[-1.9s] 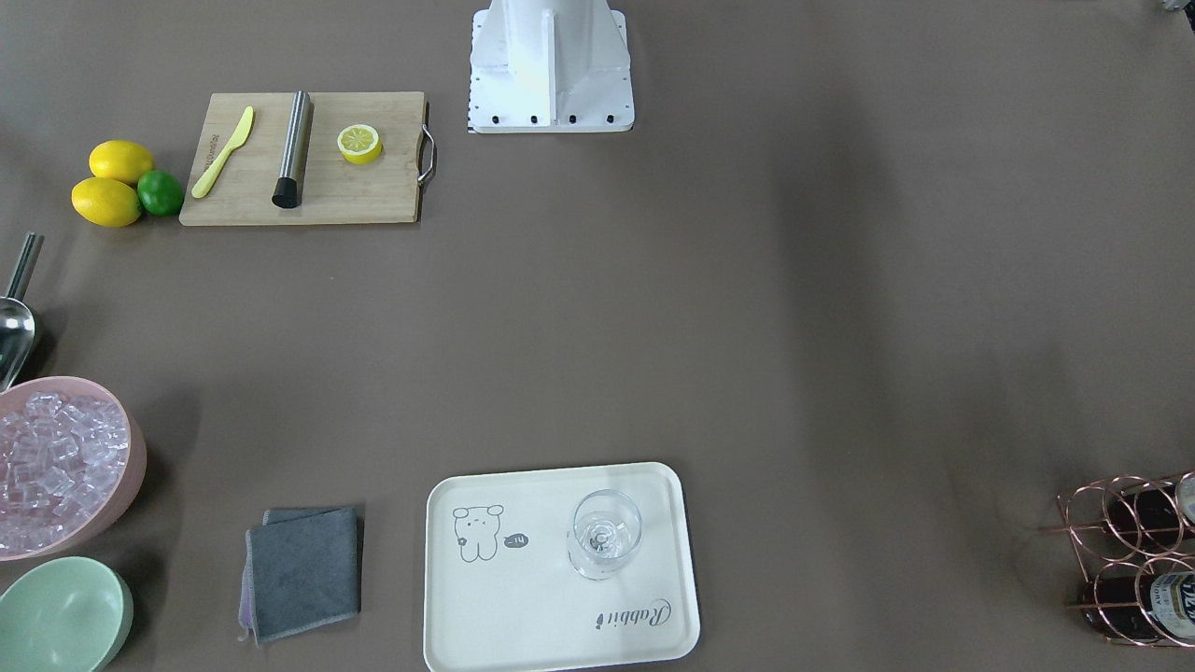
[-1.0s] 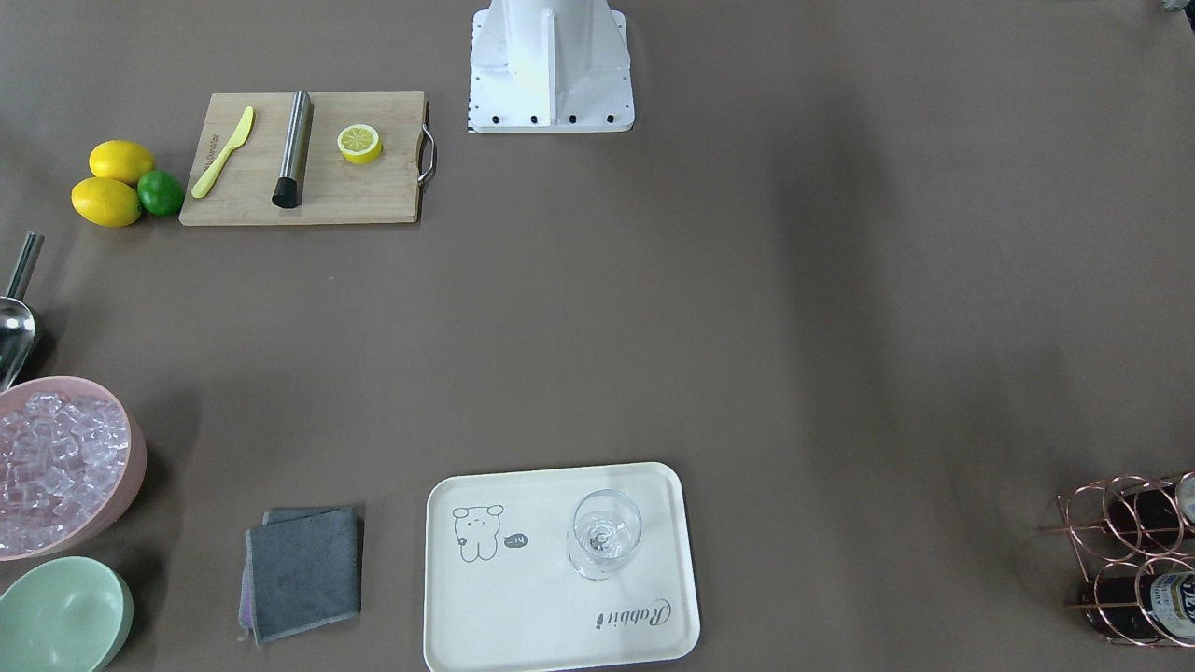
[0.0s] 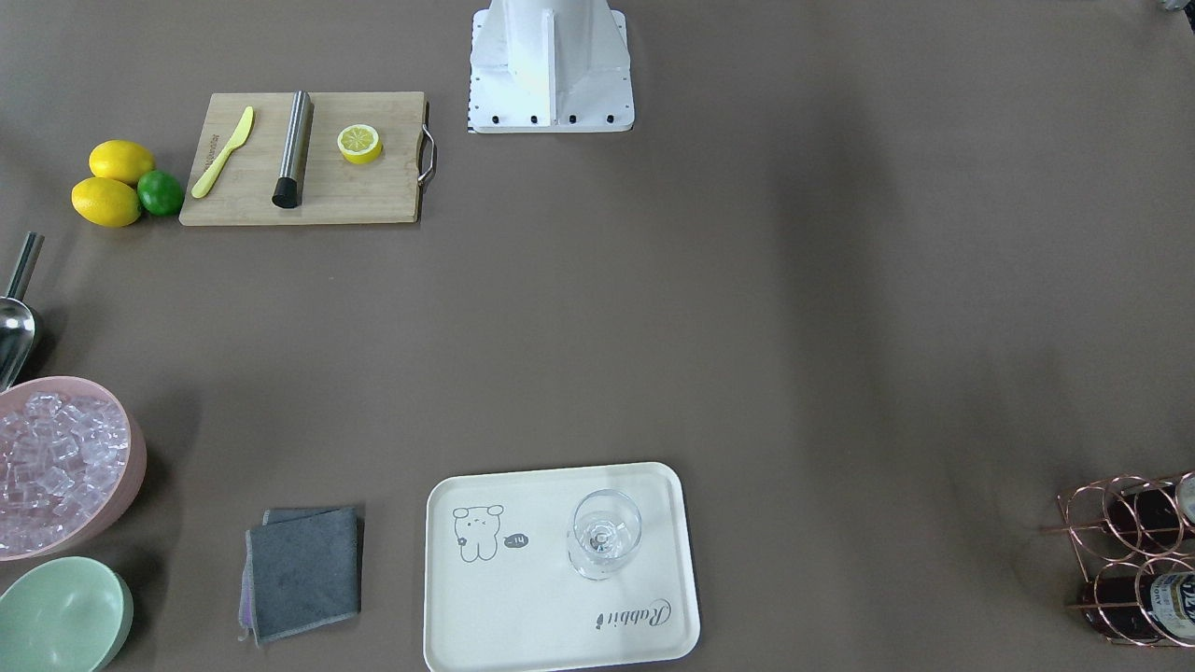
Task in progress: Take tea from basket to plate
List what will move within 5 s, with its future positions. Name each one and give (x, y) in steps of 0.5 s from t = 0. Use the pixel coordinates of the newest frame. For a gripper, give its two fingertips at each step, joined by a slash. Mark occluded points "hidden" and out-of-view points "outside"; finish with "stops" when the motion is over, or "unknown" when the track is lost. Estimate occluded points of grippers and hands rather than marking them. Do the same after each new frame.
copper wire basket: (1154, 560) (1154, 560) (1154, 560) (1154, 560) (1154, 560) (1154, 560) (1154, 560) (1154, 560) (1157, 527) (1020, 411) (841, 307)
tea bottle with white cap: (1150, 601) (1150, 601) (1150, 601) (1150, 601) (1150, 601) (1150, 601) (1150, 601) (1150, 601) (1152, 569) (985, 451) (785, 343)
tea bottle with white cap: (1161, 510) (1161, 510) (1161, 510) (1161, 510) (1161, 510) (1161, 510) (1161, 510) (1161, 510) (1171, 483) (1033, 372) (852, 271)
robot's left gripper: outside outside outside outside outside outside outside outside outside outside (947, 252)/(961, 267)
robot's right gripper: outside outside outside outside outside outside (71, 292)/outside (201, 282)/(129, 352) (293, 260)/(240, 335) (327, 207)/(284, 285) (331, 194)/(291, 268)

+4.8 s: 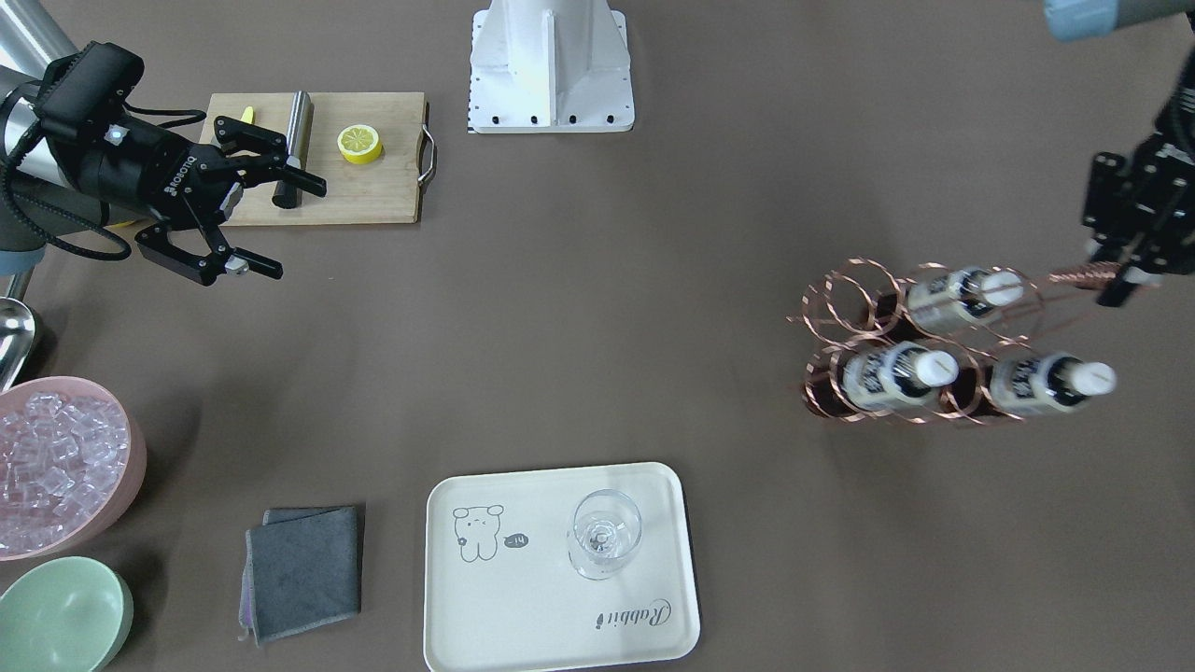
copper wire basket: (934, 342) (738, 268) (561, 205) (556, 239) (554, 256) (558, 253) stops
tea bottle with white cap: (879, 379) (678, 302) (496, 236) (489, 267) (487, 283) (491, 283) (495, 282) stops
tea bottle with white cap: (945, 304) (748, 234) (569, 173) (560, 204) (555, 219) (556, 217) (558, 214) stops
tea bottle with white cap: (1025, 386) (823, 313) (640, 249) (634, 276) (632, 289) (635, 283) stops
robot's left gripper: (1131, 312)/(1153, 327) (761, 190)/(769, 203) (591, 137)/(594, 149) (564, 146)/(566, 158) (569, 170)/(572, 182) (568, 166)/(570, 178) (566, 161)/(569, 173) stops
robot's right gripper: (325, 193)/(283, 269) (337, 192)/(299, 266) (351, 184)/(317, 257) (347, 177)/(313, 250) (346, 187)/(308, 260) (375, 180)/(342, 253) (438, 185)/(416, 256) (479, 203)/(462, 272) (504, 211)/(489, 279) (514, 216)/(501, 277) (517, 237)/(512, 262)

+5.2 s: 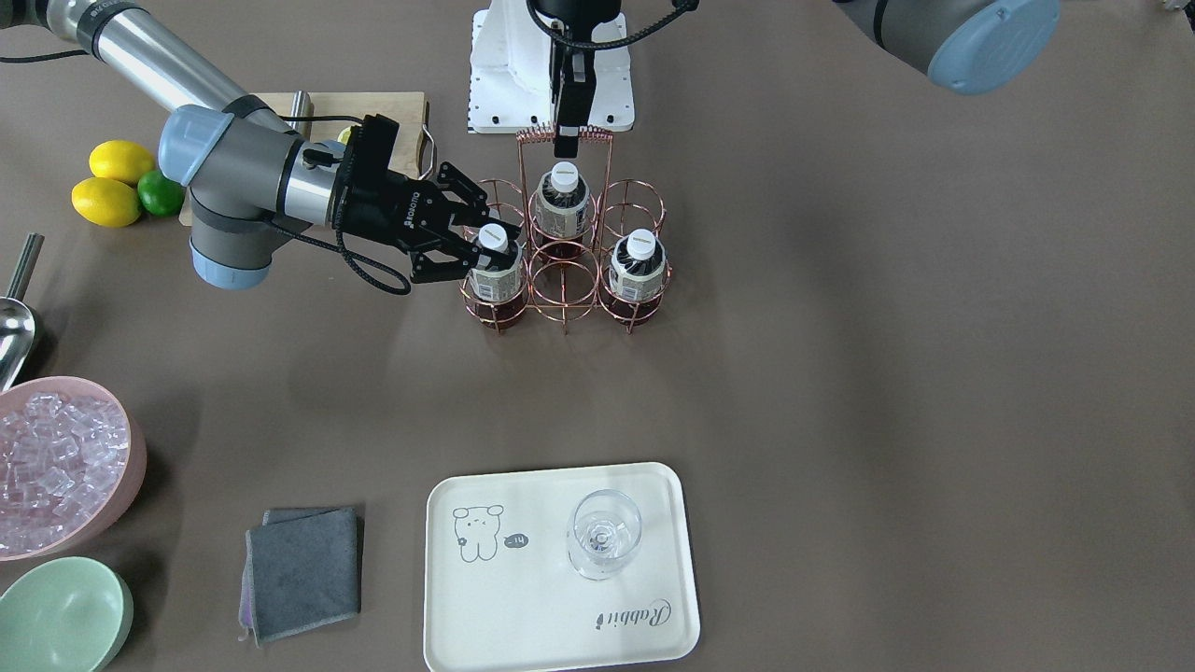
copper wire basket: (562, 245) (560, 247) (558, 249) (583, 252) (677, 258) (789, 298) (934, 398) (1079, 497) (1130, 532) stops
tea bottle with white cap: (495, 273) (489, 260) (484, 248) (461, 282) (392, 435) (365, 531) (408, 528) (450, 526) (465, 523) stops
tea bottle with white cap: (560, 207) (558, 209) (556, 210) (582, 213) (679, 218) (796, 258) (946, 354) (1097, 450) (1150, 483) stops
tea bottle with white cap: (635, 274) (635, 276) (635, 277) (663, 281) (763, 292) (825, 299) hidden hidden hidden hidden hidden
robot's left gripper: (561, 155)/(563, 166) (562, 156)/(564, 167) (571, 154)/(574, 166) (624, 142)/(628, 153) (795, 162)/(804, 173) (1108, 309)/(1128, 325) outside outside outside outside outside
robot's right gripper: (514, 236)/(509, 261) (515, 207)/(508, 234) (511, 185)/(499, 218) (436, 295)/(411, 334) (369, 515)/(331, 555) (455, 542)/(422, 572) (471, 527)/(443, 553) (480, 515)/(453, 540) (484, 510)/(458, 535) (497, 483)/(430, 546) (481, 477)/(403, 555)

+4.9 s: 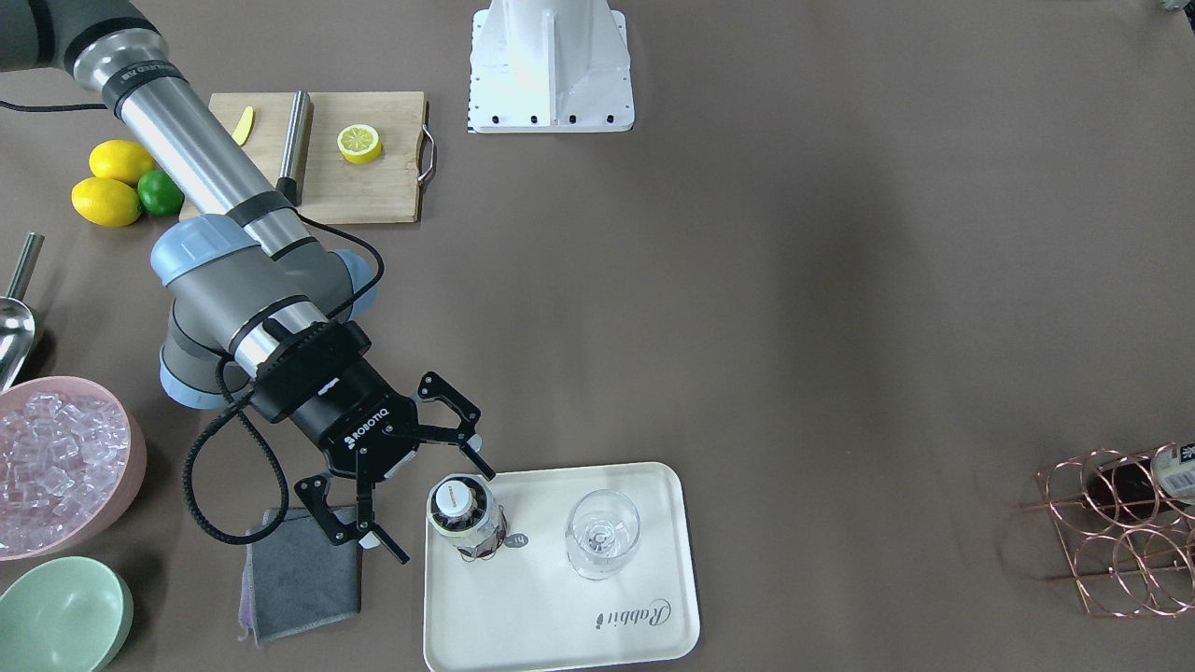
robot's right gripper: (488, 482)/(410, 558) (434, 425)/(361, 506) (371, 404)/(302, 476) (264, 340)/(191, 386) (98, 326)/(25, 334) outside outside outside outside outside outside

